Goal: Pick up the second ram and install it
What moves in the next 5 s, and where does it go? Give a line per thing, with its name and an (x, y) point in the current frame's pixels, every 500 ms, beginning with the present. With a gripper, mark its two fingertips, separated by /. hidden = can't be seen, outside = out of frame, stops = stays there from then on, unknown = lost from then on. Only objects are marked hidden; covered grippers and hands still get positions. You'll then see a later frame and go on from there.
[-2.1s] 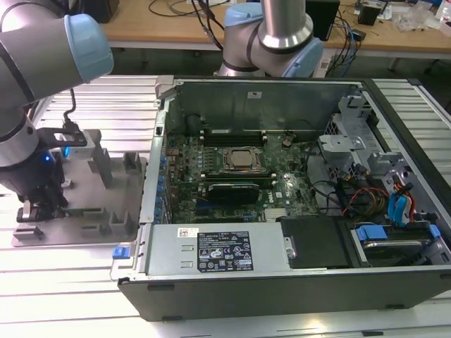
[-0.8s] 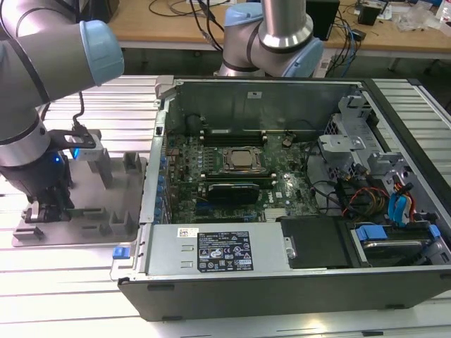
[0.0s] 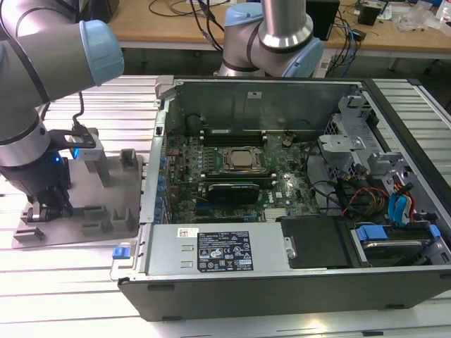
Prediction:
green RAM stick: (61, 213) (61, 212) (61, 212) (61, 211) (58, 207) (55, 202) (50, 196) (45, 190) (40, 183) (36, 177) (31, 170)
gripper: (66, 215)/(66, 216) (66, 215)/(66, 215) (66, 215)/(66, 215) (65, 213)/(65, 214) (63, 209)/(63, 209) (60, 203)/(59, 203) (57, 197)/(56, 198) (53, 192)/(53, 192) (50, 185)/(50, 186) (45, 177)/(45, 177) (41, 169)/(41, 170)

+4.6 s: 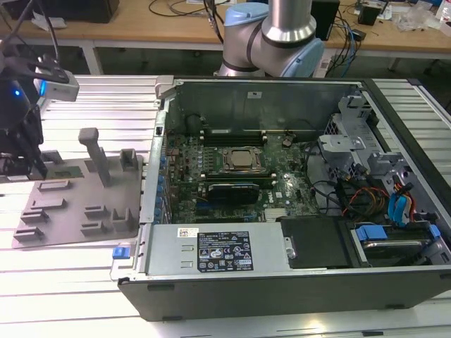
green RAM stick: (35, 175) (29, 169) (25, 163) (20, 157) (16, 152) (12, 146) (4, 133) (1, 126) (7, 124) (23, 123) (42, 122)
gripper: (44, 175)/(44, 176) (40, 167)/(40, 168) (37, 162)/(36, 162) (33, 156)/(33, 156) (31, 152)/(31, 152) (28, 146)/(28, 147) (19, 130)/(19, 131) (15, 123)/(15, 123) (22, 123)/(22, 123) (44, 123)/(44, 123) (62, 123)/(62, 124)

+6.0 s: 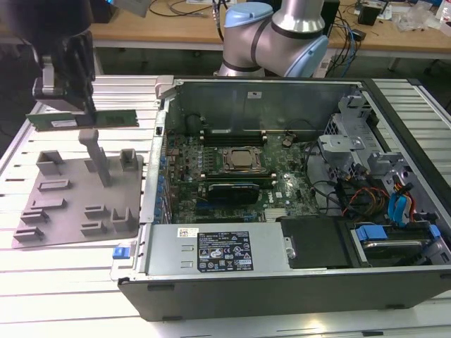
green RAM stick: (83, 120) (97, 119) (112, 116) (131, 112) (152, 109) (172, 107) (190, 105) (205, 103) (217, 102) (231, 101) (245, 100)
gripper: (98, 120)/(97, 121) (110, 118)/(110, 119) (122, 117)/(122, 117) (139, 113)/(139, 114) (160, 110)/(160, 111) (178, 108)/(178, 109) (196, 106)/(196, 107) (210, 105)/(210, 105) (221, 103)/(221, 104) (238, 102)/(238, 102) (248, 101)/(248, 102)

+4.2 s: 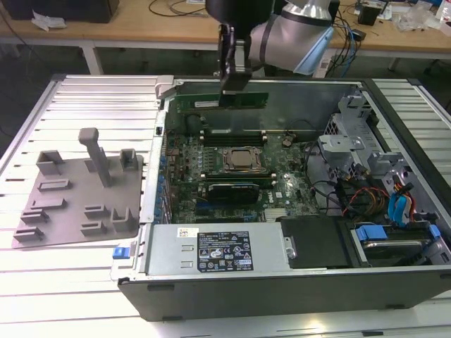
green RAM stick: (222, 102) (237, 101) (249, 99) (259, 99) (261, 98) (263, 98) (265, 97) (265, 99) (265, 101) (265, 103) (264, 106)
gripper: (227, 103)/(227, 103) (242, 102)/(242, 102) (252, 101)/(252, 101) (264, 99)/(264, 100) (266, 98)/(267, 99) (267, 99)/(267, 99) (267, 99)/(267, 99) (267, 99)/(267, 100) (266, 102)/(266, 103) (266, 105)/(266, 105) (266, 107)/(266, 108)

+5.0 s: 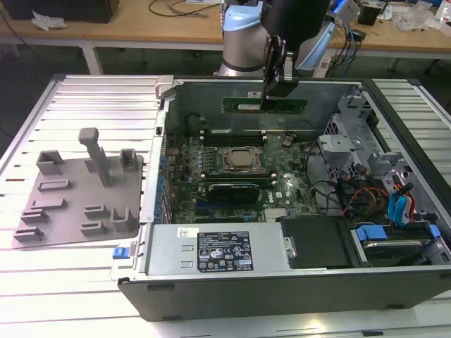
green RAM stick: (264, 106) (264, 109) (263, 112) (263, 115) (262, 118) (262, 121) (261, 125) (260, 128) (259, 131) (259, 134) (258, 136)
gripper: (266, 107)/(266, 108) (265, 110)/(265, 111) (264, 113)/(264, 114) (264, 116)/(264, 117) (263, 120)/(263, 120) (263, 123)/(263, 123) (262, 125)/(262, 126) (261, 130)/(261, 130) (261, 132)/(261, 133) (260, 134)/(260, 135) (260, 137)/(260, 137)

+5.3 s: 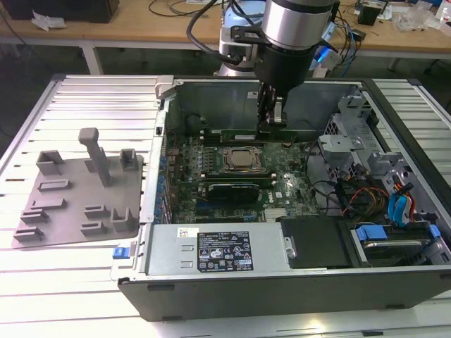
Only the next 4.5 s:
green RAM stick: (258, 137) (257, 137) (257, 139) (256, 141) (256, 143) (255, 145) (254, 148) (254, 149) (253, 151) (253, 153)
gripper: (260, 138)/(260, 138) (259, 139)/(259, 139) (258, 140)/(258, 140) (258, 140)/(258, 141) (257, 143)/(257, 144) (256, 146)/(256, 147) (256, 149)/(256, 149) (255, 151)/(255, 151) (255, 152)/(255, 153) (254, 155)/(254, 156)

